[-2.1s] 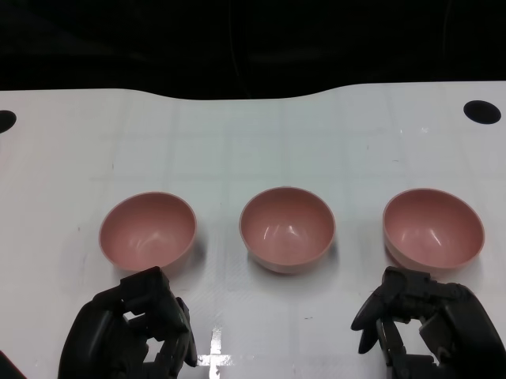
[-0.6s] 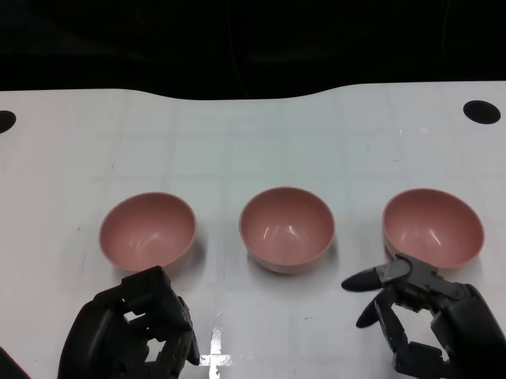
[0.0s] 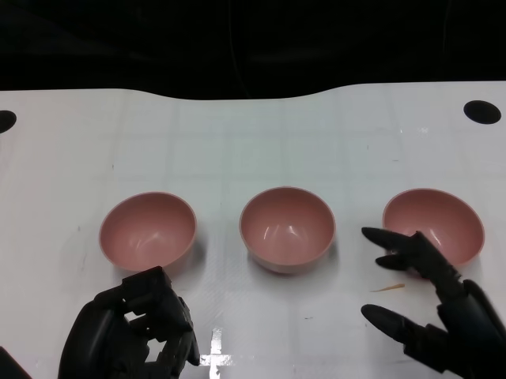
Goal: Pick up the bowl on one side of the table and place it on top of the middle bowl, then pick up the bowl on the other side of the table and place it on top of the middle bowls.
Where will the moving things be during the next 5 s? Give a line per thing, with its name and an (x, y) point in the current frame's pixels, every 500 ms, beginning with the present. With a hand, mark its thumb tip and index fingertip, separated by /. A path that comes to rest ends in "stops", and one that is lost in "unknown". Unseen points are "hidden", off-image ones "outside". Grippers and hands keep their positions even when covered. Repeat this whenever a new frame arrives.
pink bowl: (432, 232) (432, 232) (432, 232) (432, 232) (432, 232) (432, 232) (432, 232) (439, 214) (404, 186) (342, 169) (293, 194)
right robot hand: (361, 309)/(362, 230) (369, 305)/(377, 209) (393, 280)/(399, 189) (408, 274)/(406, 192) (409, 282)/(405, 211) (411, 286)/(410, 234) (404, 295)/(408, 253) (404, 256)/(409, 228) (373, 231)/(378, 202) (323, 222)/(324, 193) (289, 246)/(281, 218)

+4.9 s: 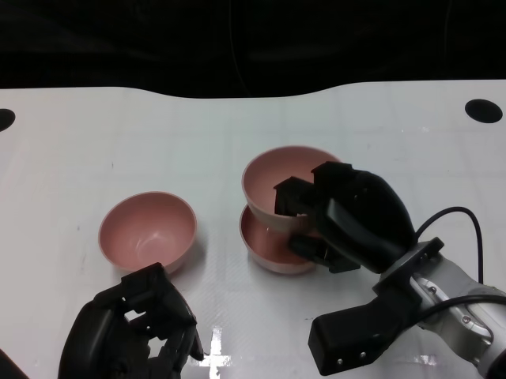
pink bowl: (293, 189) (292, 213) (287, 214) stops
left robot hand: (183, 302)/(195, 323) (183, 302)/(196, 323) (186, 305)/(198, 323) (188, 306)/(199, 322) (188, 306)/(199, 322) (187, 305)/(197, 321) (188, 301)/(201, 309) (189, 296)/(207, 294) (201, 291)/(200, 211) (171, 283)/(179, 195) (160, 280)/(174, 209)
right robot hand: (289, 242)/(281, 213) (289, 262)/(278, 237) (284, 259)/(262, 217) (288, 259)/(263, 201) (312, 281)/(291, 216) (362, 290)/(320, 272) (382, 298)/(338, 301) (395, 306)/(353, 323) (400, 301)/(357, 321) stops

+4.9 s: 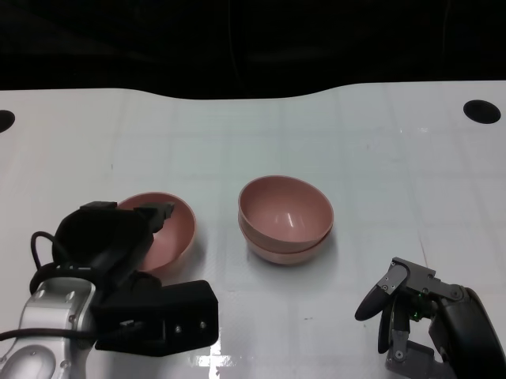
pink bowl: (148, 235) (147, 230) (154, 218) (190, 182) (225, 146) (267, 154) (274, 183) (280, 200) (285, 208) stops
left robot hand: (160, 281)/(173, 205) (163, 275)/(175, 222) (172, 263)/(182, 229) (202, 232)/(209, 201) (232, 201)/(236, 172) (261, 210)/(270, 183) (260, 235)/(274, 207) (267, 240)/(304, 195) (271, 247)/(321, 178) (264, 261)/(301, 169) (246, 266)/(266, 205)
right robot hand: (398, 298)/(355, 318) (397, 298)/(355, 319) (396, 298)/(354, 319) (394, 299)/(351, 320) (391, 301)/(349, 320) (389, 303)/(347, 324) stops

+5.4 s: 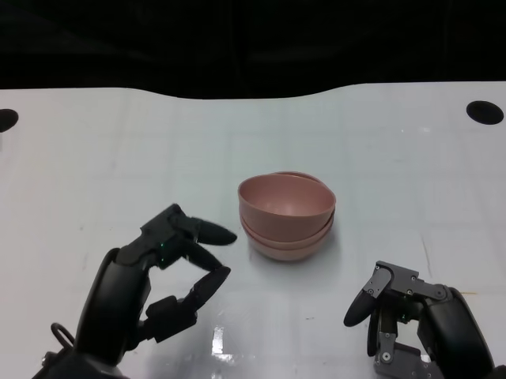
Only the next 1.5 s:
left robot hand: (229, 269)/(236, 238) (205, 285)/(217, 274) (187, 296)/(203, 298) (185, 297)/(200, 298)
right robot hand: (387, 304)/(344, 324) (393, 304)/(351, 325) (399, 305)/(357, 325) (401, 304)/(360, 324)

